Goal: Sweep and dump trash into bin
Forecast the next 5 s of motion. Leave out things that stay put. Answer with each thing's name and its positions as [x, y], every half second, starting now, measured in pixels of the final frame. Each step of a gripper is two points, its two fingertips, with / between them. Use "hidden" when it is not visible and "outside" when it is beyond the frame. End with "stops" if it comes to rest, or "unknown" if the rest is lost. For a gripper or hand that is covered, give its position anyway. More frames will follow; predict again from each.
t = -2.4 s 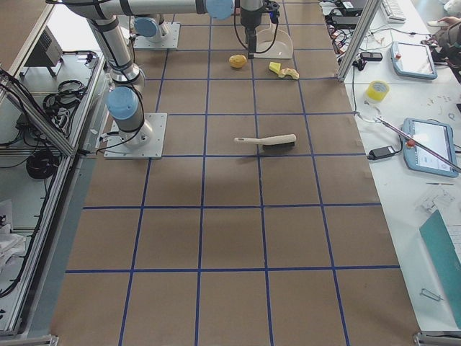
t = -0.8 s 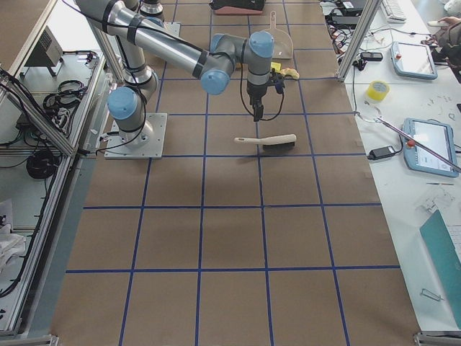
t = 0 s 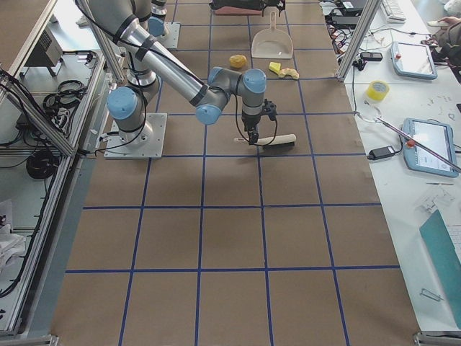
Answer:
cream hand brush with black bristles: [269, 142] [269, 142] [269, 142] [272, 138] [276, 130] [279, 106] [282, 88] [283, 82] [283, 78] [283, 75] [282, 72]
robot's left gripper: [278, 18]/[263, 18] [278, 23]/[263, 23] [278, 24]/[264, 25] [275, 25]/[269, 25] stops
robot's right gripper: [247, 131]/[251, 144] [246, 136]/[250, 147] [246, 138]/[249, 147] [247, 141]/[248, 145] [252, 132]/[253, 137] [256, 104]/[257, 108] [261, 84]/[262, 88] [263, 77]/[264, 80] [267, 73]/[268, 77] [266, 71]/[266, 74] [263, 68]/[263, 72]

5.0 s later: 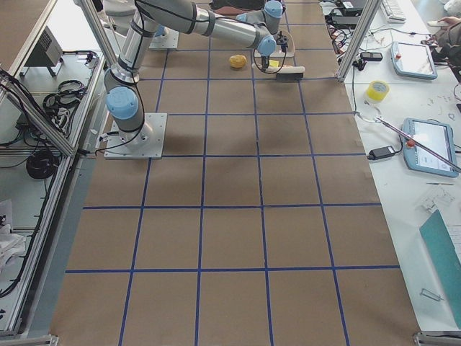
cream hand brush with black bristles: [282, 71] [278, 65] [274, 59] [272, 54] [271, 51] [269, 48] [263, 49] [250, 55] [237, 60] [233, 63] [233, 63]
beige dustpan: [274, 41] [274, 41] [274, 41] [274, 41] [274, 41] [274, 41] [271, 35] [262, 20] [254, 5] [248, 7] [243, 18]
yellow sponge piece: [274, 64] [269, 58] [263, 53] [261, 50] hidden hidden hidden hidden hidden hidden hidden
pale curved bread piece: [287, 68] [283, 61] [279, 55] [277, 51] hidden hidden hidden hidden hidden hidden hidden
robot's left gripper: [275, 24]/[269, 24] [275, 24]/[269, 24] [275, 24]/[269, 24] [275, 24]/[270, 24] [275, 24]/[270, 24] [275, 24]/[270, 24] [276, 22]/[271, 22] [271, 9]/[266, 9] outside outside outside
robot's right gripper: [263, 68]/[263, 71] [257, 62]/[256, 65] [255, 54]/[254, 58] [251, 49]/[250, 53] [250, 42]/[249, 46] [249, 38]/[248, 41] [243, 40]/[242, 43] [223, 50]/[222, 53] [213, 56]/[212, 59] stops

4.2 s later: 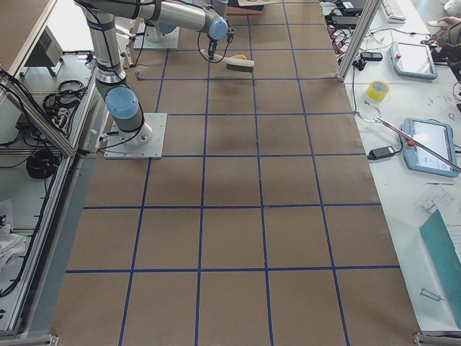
cream hand brush with black bristles: [233, 63] [233, 63] [233, 63] [233, 62] [234, 61] [236, 56] [239, 49] [243, 46] [247, 47] [252, 50] [266, 75]
beige dustpan: [251, 0] [246, 11] [241, 22] [239, 31] [240, 38] [240, 41] [242, 41] [244, 38] [246, 34] [249, 30] hidden
yellow sponge piece: hidden hidden hidden [233, 34] [234, 41] [235, 43] [235, 40] [237, 37] [239, 34] [241, 31] hidden
orange potato-shaped lump: [238, 60] [238, 60] [238, 60] [239, 59] [240, 58] [243, 53] [248, 46] [252, 41] [255, 37] [258, 34] hidden
robot's left gripper: outside outside outside [239, 18]/[234, 17] [240, 23]/[234, 23] [242, 26]/[237, 26] [243, 25]/[238, 25] [246, 22]/[241, 22] [246, 21]/[241, 21] [248, 13]/[243, 13] outside
robot's right gripper: [212, 56]/[211, 59] [213, 56]/[212, 60] [213, 57]/[212, 60] [213, 56]/[212, 59] [215, 56]/[213, 59] [218, 50]/[217, 53] [221, 40]/[219, 43] [222, 38]/[220, 42] [224, 41]/[223, 44] [231, 46]/[230, 49] [248, 63]/[248, 67]

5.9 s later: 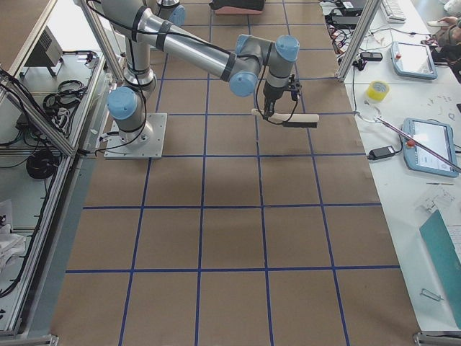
cream hand brush with black bristles: [290, 119] [279, 139] [272, 143] [269, 144] stops
beige dustpan: hidden hidden hidden hidden hidden hidden hidden [288, 8] [283, 21] [278, 34] [276, 41]
robot's left gripper: outside outside outside outside outside outside outside outside [281, 19]/[276, 20] [278, 25]/[273, 25] [278, 25]/[268, 25]
robot's right gripper: [265, 115]/[265, 119] [255, 135]/[255, 140] [249, 138]/[249, 143] [248, 138]/[248, 143] [248, 135]/[248, 146] [250, 133]/[250, 144] [257, 110]/[258, 122] [256, 72]/[259, 83] [247, 50]/[251, 60] stops

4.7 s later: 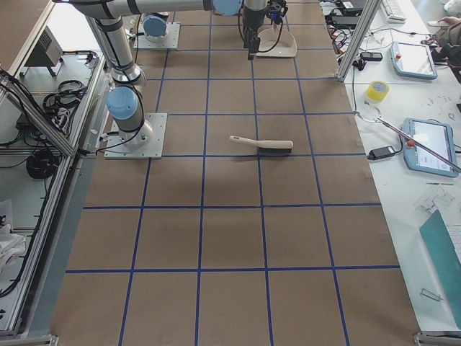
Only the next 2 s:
robot's left gripper: [277, 25]/[272, 26] [281, 22]/[267, 23] [274, 2]/[259, 7] outside outside

